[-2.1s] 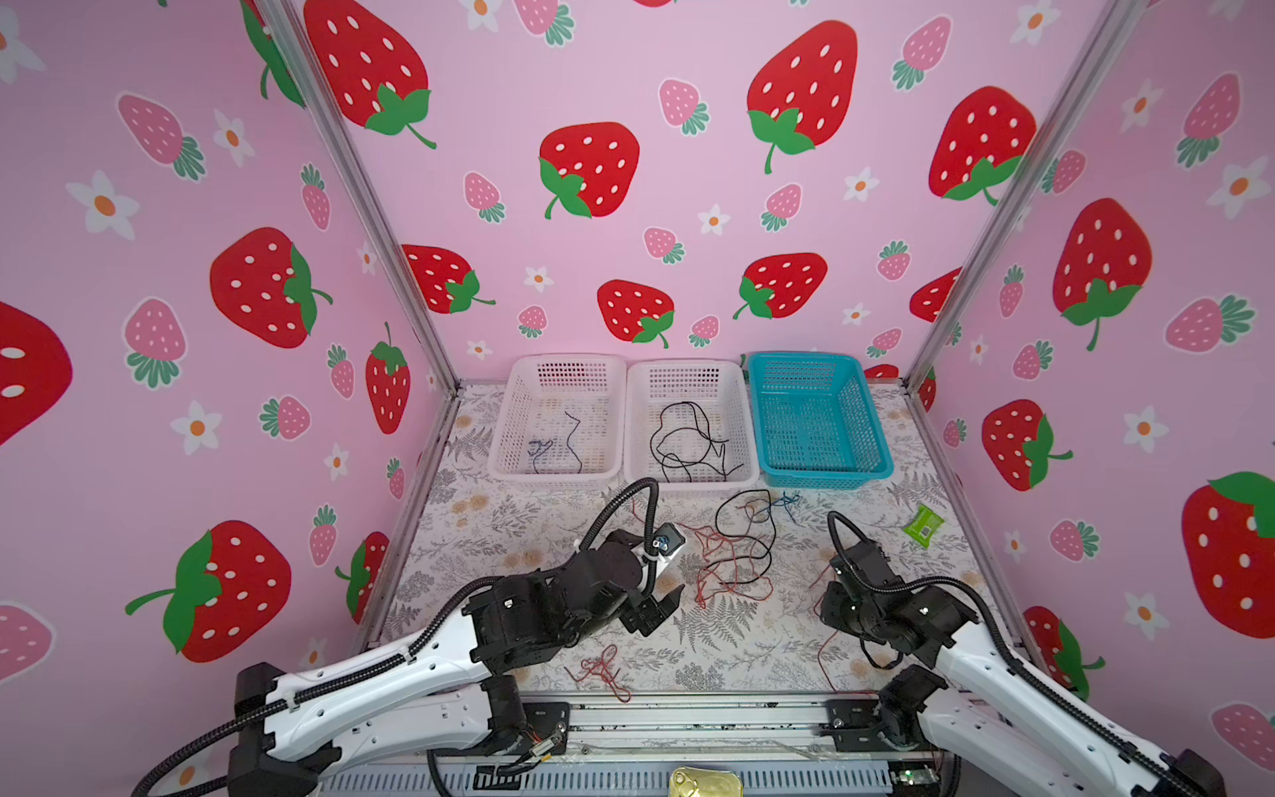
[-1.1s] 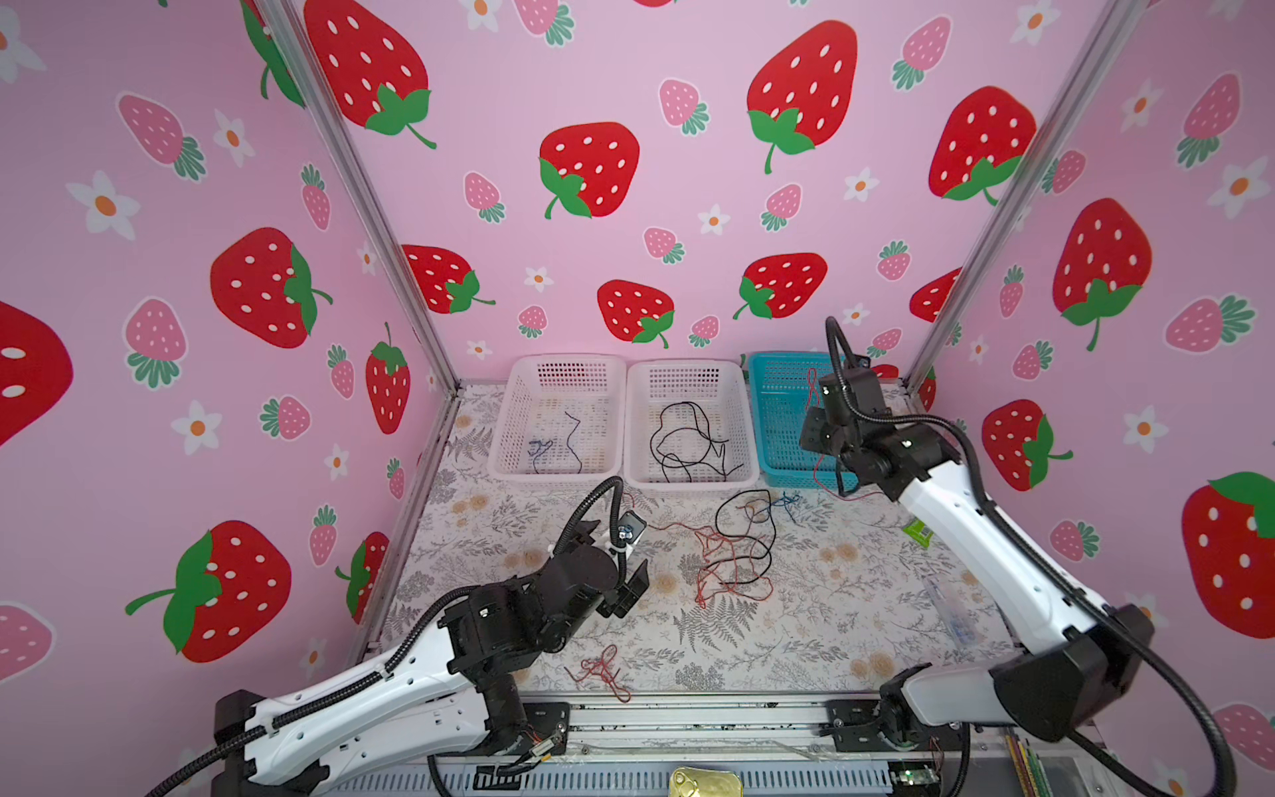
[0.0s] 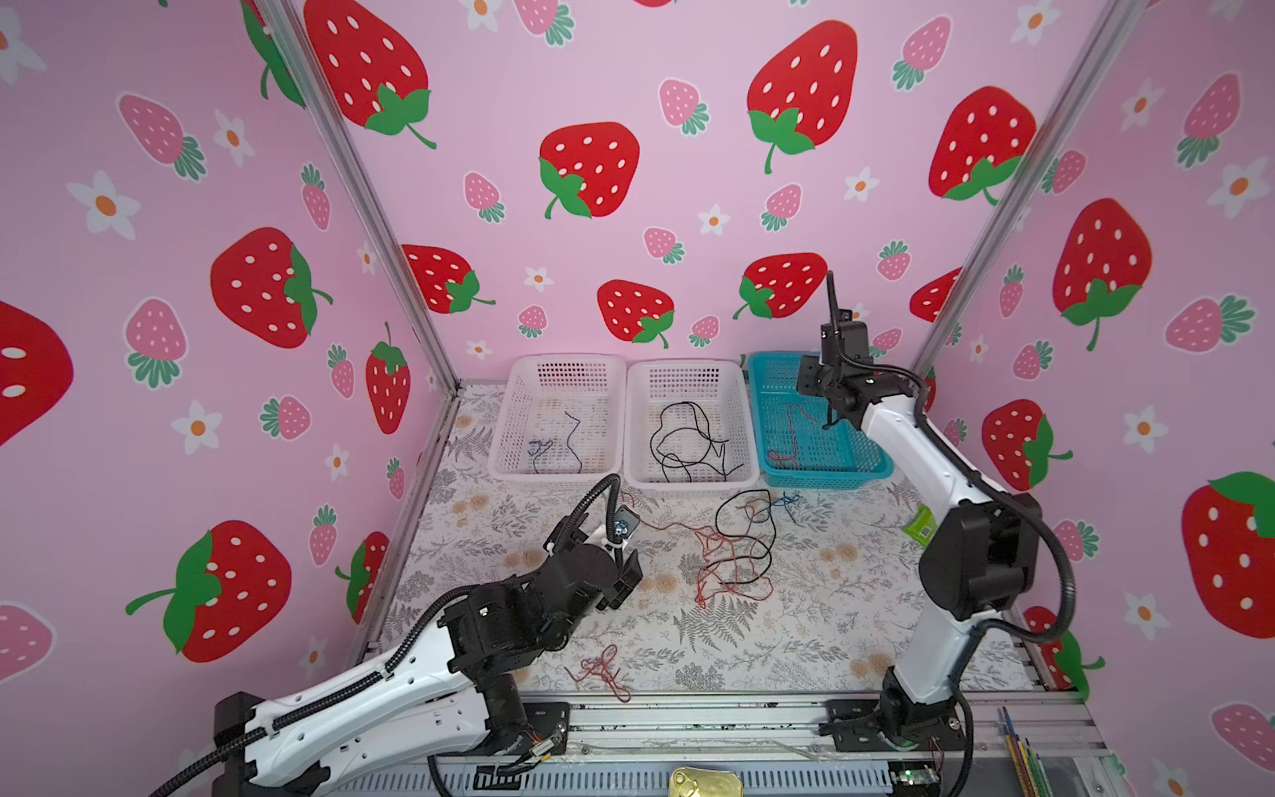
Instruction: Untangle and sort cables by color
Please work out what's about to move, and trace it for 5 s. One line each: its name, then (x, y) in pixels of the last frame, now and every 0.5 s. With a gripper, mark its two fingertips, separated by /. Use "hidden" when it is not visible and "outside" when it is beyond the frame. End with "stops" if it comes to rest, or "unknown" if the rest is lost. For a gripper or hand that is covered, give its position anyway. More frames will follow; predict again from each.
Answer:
blue cable: (775, 506) (775, 506) (775, 506) (774, 508) (756, 501) (707, 469) (657, 436) (612, 422) (579, 444) (562, 454) (558, 456)
robot's left gripper: (587, 517)/(633, 552) (585, 516)/(631, 550) (586, 516)/(631, 550) (586, 516)/(631, 550) (588, 517)/(632, 551) (584, 515)/(630, 548) (531, 502)/(591, 521) (512, 501)/(577, 515) stops
robot's right gripper: (804, 368)/(833, 371) (791, 475)/(822, 481) (775, 494)/(802, 502) (780, 499)/(794, 503) (800, 490)/(802, 491) (812, 484)/(814, 484) (709, 407)/(712, 407) (604, 382)/(607, 381) (579, 413)/(594, 407) (621, 486)/(644, 466) (600, 656)/(615, 623)

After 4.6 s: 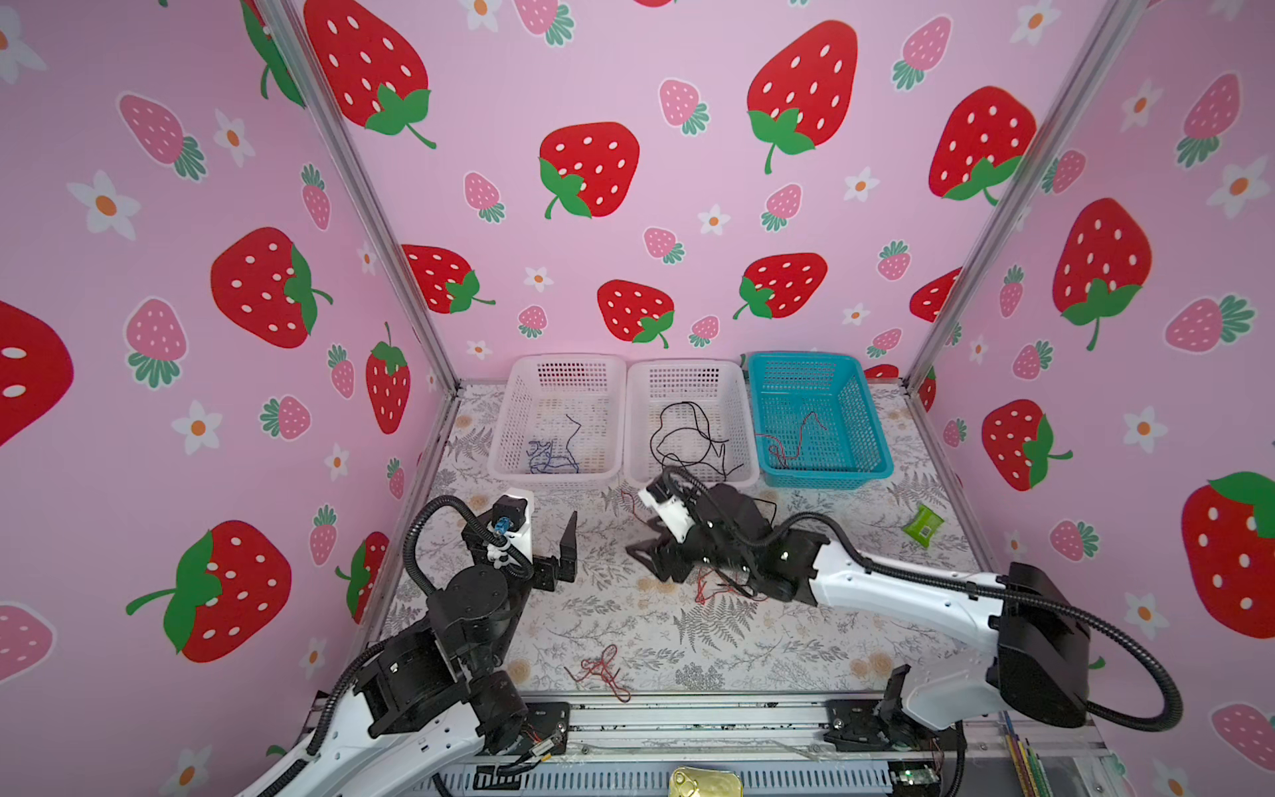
bunched red cable: (600, 671) (600, 671) (600, 671) (604, 667) (624, 631) (712, 528) (763, 467) (793, 429) (794, 444) stops
robot's left gripper: (510, 501)/(575, 514) (522, 508)/(584, 525) (507, 539)/(568, 555) (518, 542)/(576, 561) (526, 543)/(584, 563) (571, 545)/(621, 576) (613, 519)/(658, 557) stops
robot's right gripper: (626, 551)/(646, 526) (598, 686)/(612, 653) (602, 697)/(617, 669) (613, 677)/(624, 661) (632, 652)/(635, 650) (721, 526)/(724, 525) (795, 445)/(798, 445) (807, 428)/(809, 428) (798, 421)/(812, 426) (776, 453)/(797, 457) (764, 537)/(783, 538)

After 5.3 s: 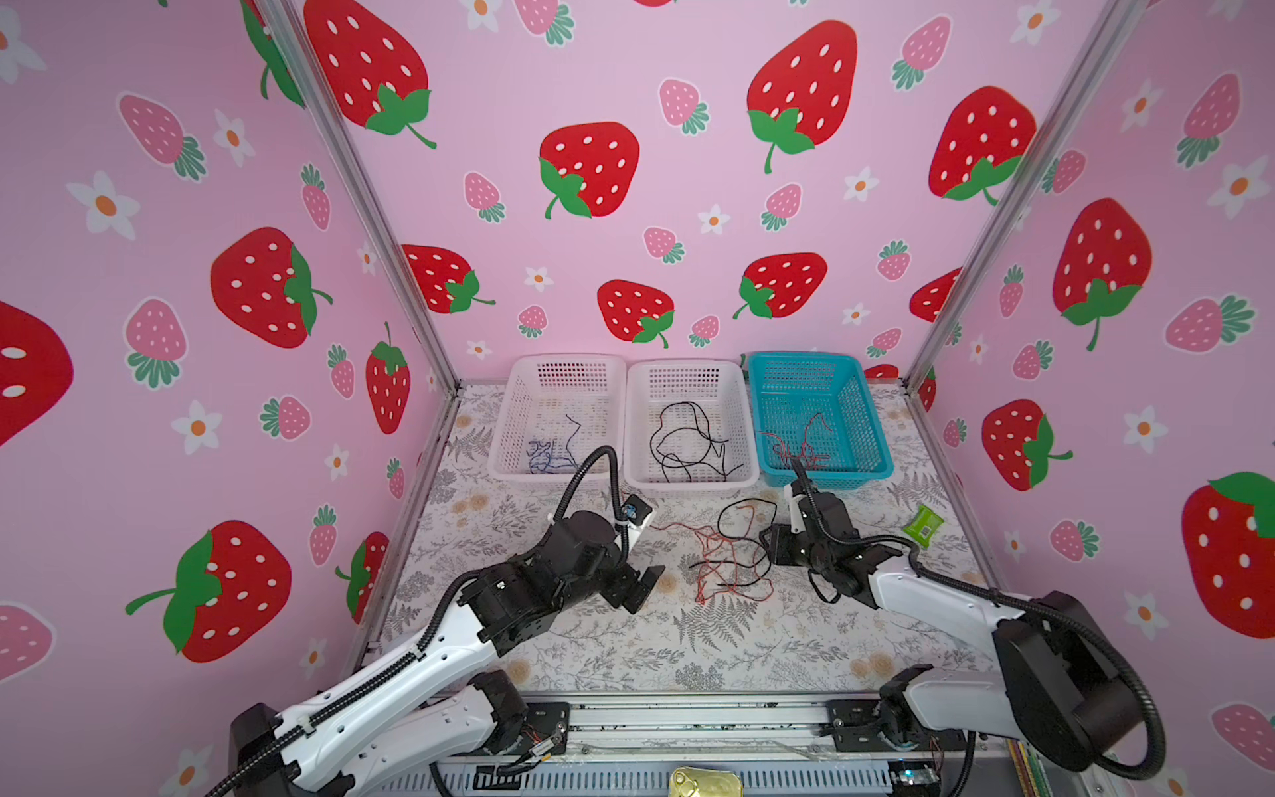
black cable: (741, 542) (741, 541) (734, 508) (716, 451) (704, 429) (700, 421) (699, 418) (691, 442) stops
robot's left gripper: (620, 531)/(662, 569) (643, 547)/(683, 582) (638, 549)/(679, 584) (646, 543)/(689, 571) (641, 553)/(685, 573) (636, 573)/(680, 583) (627, 587)/(670, 593) (627, 586)/(670, 591) (630, 589)/(672, 593) (652, 587)/(686, 589) (668, 594)/(687, 595)
robot's right gripper: (761, 535)/(778, 537) (763, 533)/(770, 533) (763, 494)/(765, 494) (743, 437)/(744, 437) (730, 409)/(732, 408) (743, 362)/(745, 362) (723, 373)/(725, 373) (702, 410)/(707, 409) (708, 410)/(730, 406) (745, 487)/(773, 478) (778, 496)/(828, 484)

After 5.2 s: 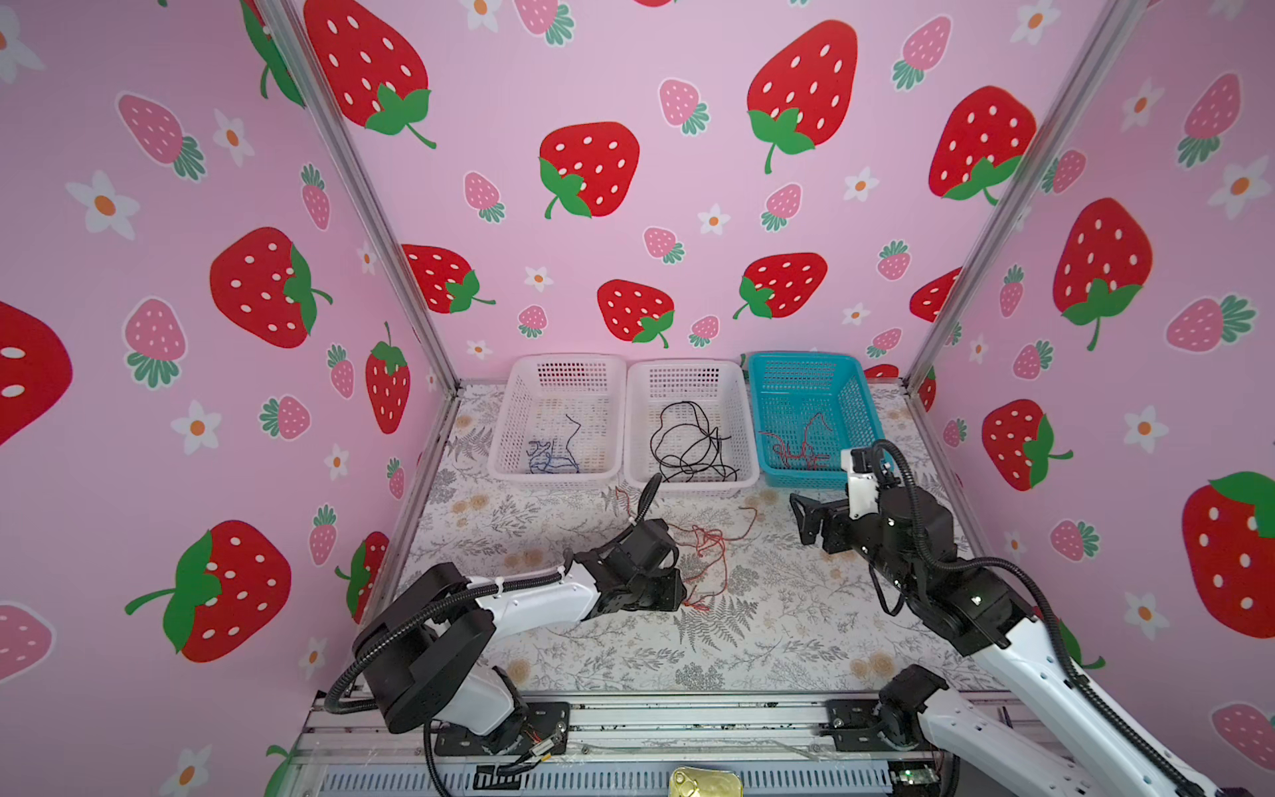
long red cable: (677, 536) (690, 546) (706, 529) (723, 500) (728, 494) (732, 495) (733, 496) (733, 498) (736, 505) (754, 502) (767, 493)
long red cable: (699, 570) (699, 575) (702, 546) (707, 508) (709, 504) (709, 505) (709, 505) (705, 507) (693, 516) (679, 531) (672, 541)
robot's left gripper: (671, 594)/(686, 595) (679, 591)/(681, 592) (681, 560)/(682, 560) (688, 510)/(690, 511) (697, 503)/(699, 503) (694, 504)/(696, 505) (695, 513)/(697, 513) (688, 520)/(690, 520) (673, 522)/(675, 522) (650, 536)/(652, 536) (628, 558)/(630, 558)
robot's right gripper: (793, 497)/(845, 487) (800, 509)/(853, 500) (772, 525)/(815, 507) (766, 540)/(798, 512) (764, 529)/(788, 507) (741, 516)/(770, 501) (726, 508)/(752, 494) (733, 495)/(740, 492) (762, 486)/(763, 486) (798, 475)/(800, 475) (842, 456)/(843, 456)

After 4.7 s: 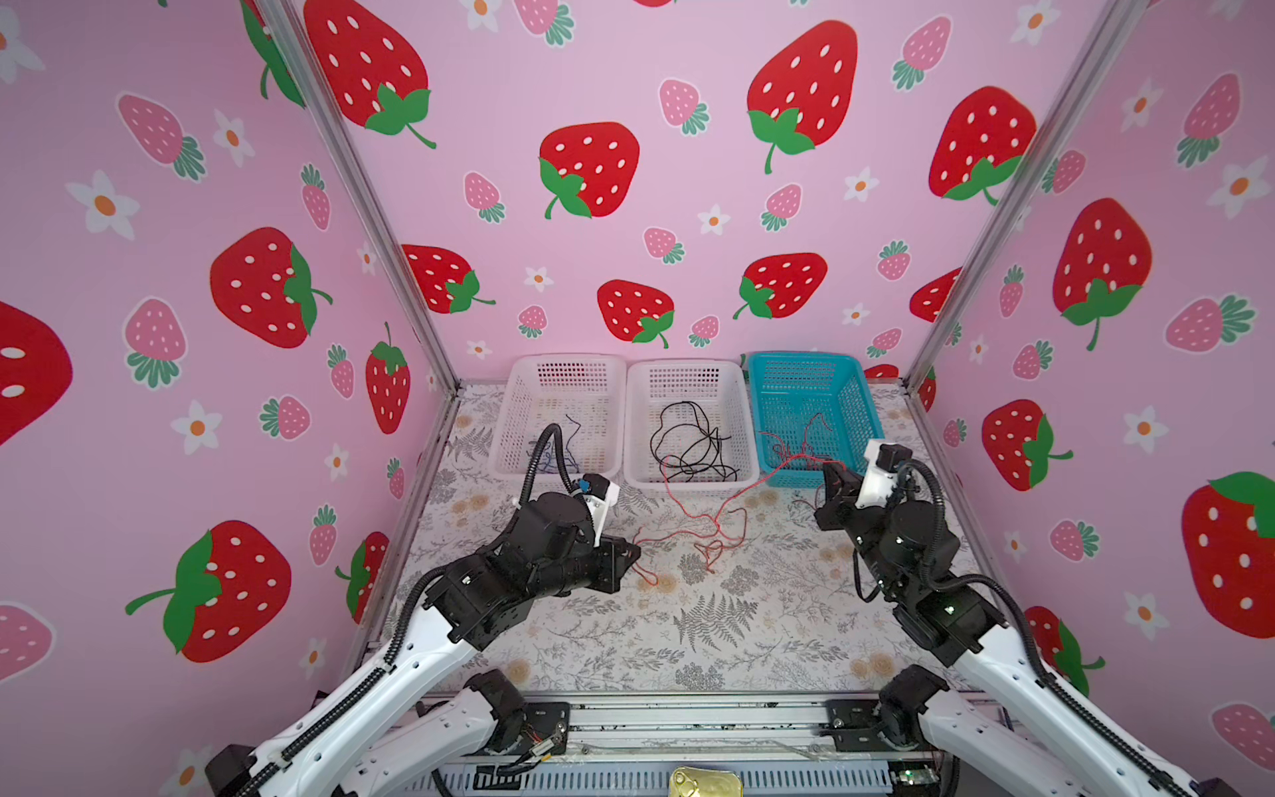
long red cable: (767, 494) (767, 493) (765, 491) (807, 473) (837, 462) (830, 441) (818, 404) (809, 395) (804, 411) (801, 420) (801, 422)
long red cable: (673, 538) (671, 543) (670, 547) (664, 558) (659, 564) (658, 561) stops
robot's left gripper: (637, 552)/(639, 552) (626, 561)/(627, 562) (640, 568)/(641, 569) (626, 582)/(628, 583) (620, 585)/(621, 586) (613, 574)/(615, 575) stops
robot's right gripper: (825, 462)/(827, 462) (843, 456)/(845, 456) (808, 454)/(810, 454) (853, 454)/(855, 454) (878, 454)/(880, 455) (881, 425)/(882, 426) (872, 388)/(874, 389) (850, 387)/(861, 393) (823, 391)/(843, 399) (774, 442)/(793, 445) (783, 442)/(785, 443)

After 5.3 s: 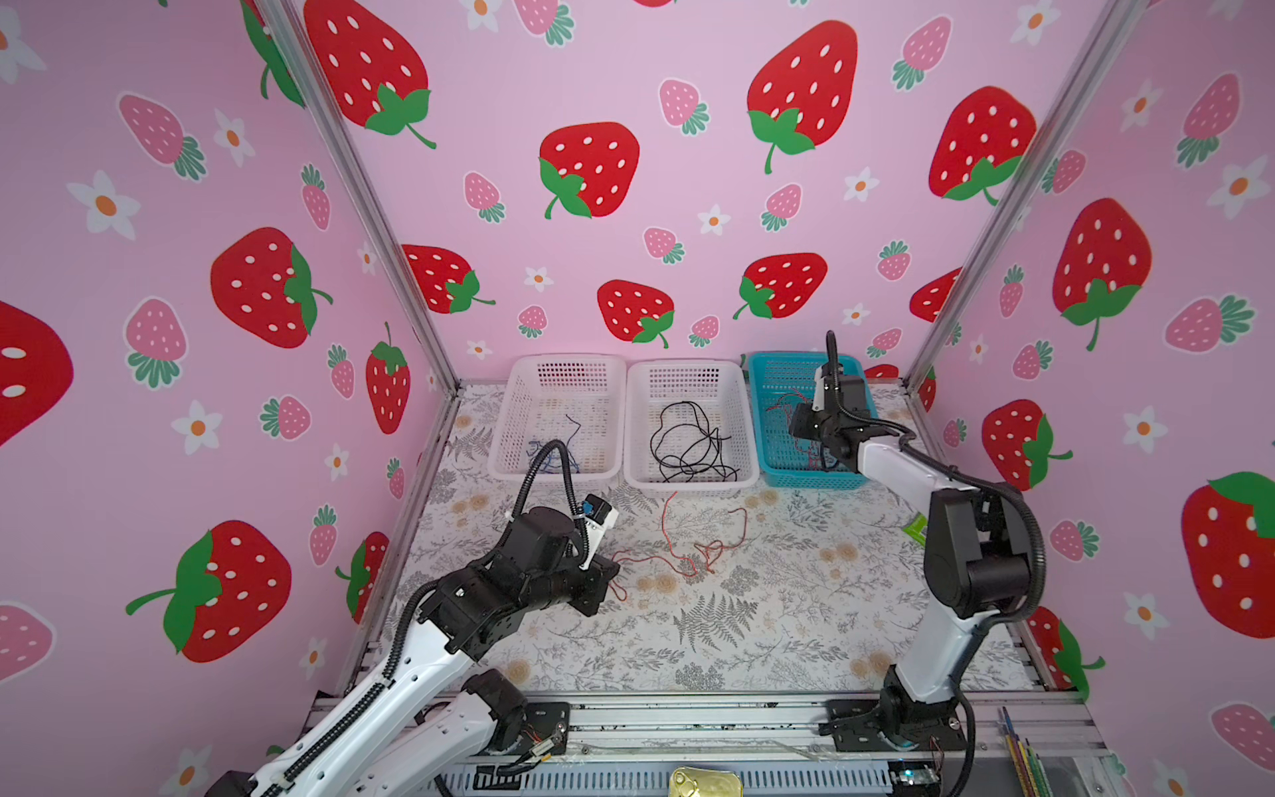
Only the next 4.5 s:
long red cable: (655, 554) (655, 554) (655, 554) (665, 528) (701, 463) (747, 426) (791, 415) (813, 415) (816, 420) (819, 424)
robot's left gripper: (616, 568)/(618, 569) (617, 568)/(618, 570) (617, 569)/(619, 570) (621, 554)/(623, 555) (667, 474)/(669, 475) (741, 398)/(743, 398) (783, 412)/(785, 412) (789, 431)/(790, 432) (786, 435)/(794, 436) (780, 415)/(805, 422)
robot's right gripper: (800, 413)/(801, 414) (794, 413)/(814, 418) (815, 385)/(847, 394) (843, 427)/(895, 438) (886, 482)/(944, 493) (884, 511)/(942, 523) stops

